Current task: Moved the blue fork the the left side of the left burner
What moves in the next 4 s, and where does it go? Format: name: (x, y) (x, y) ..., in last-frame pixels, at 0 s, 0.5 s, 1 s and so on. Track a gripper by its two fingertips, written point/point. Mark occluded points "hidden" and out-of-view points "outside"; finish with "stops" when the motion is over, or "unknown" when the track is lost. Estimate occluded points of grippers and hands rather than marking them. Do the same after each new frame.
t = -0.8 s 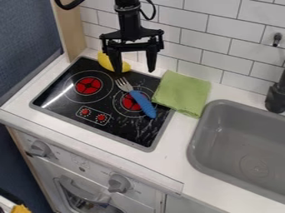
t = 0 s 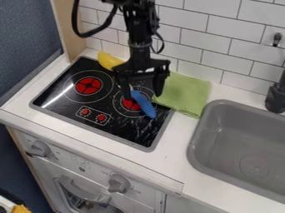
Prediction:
blue-handled fork: (138, 98) (140, 96) (141, 97) (131, 101) (99, 92) (65, 78) (48, 78) (59, 90) (62, 91)
black robot gripper: (127, 99)/(158, 96) (127, 111)/(158, 107) (135, 112)/(156, 109) (126, 115)/(144, 114) (92, 106)/(110, 106) (55, 92)/(72, 94) (36, 93)/(52, 97) (47, 100)/(63, 104) (43, 101)/(66, 105)

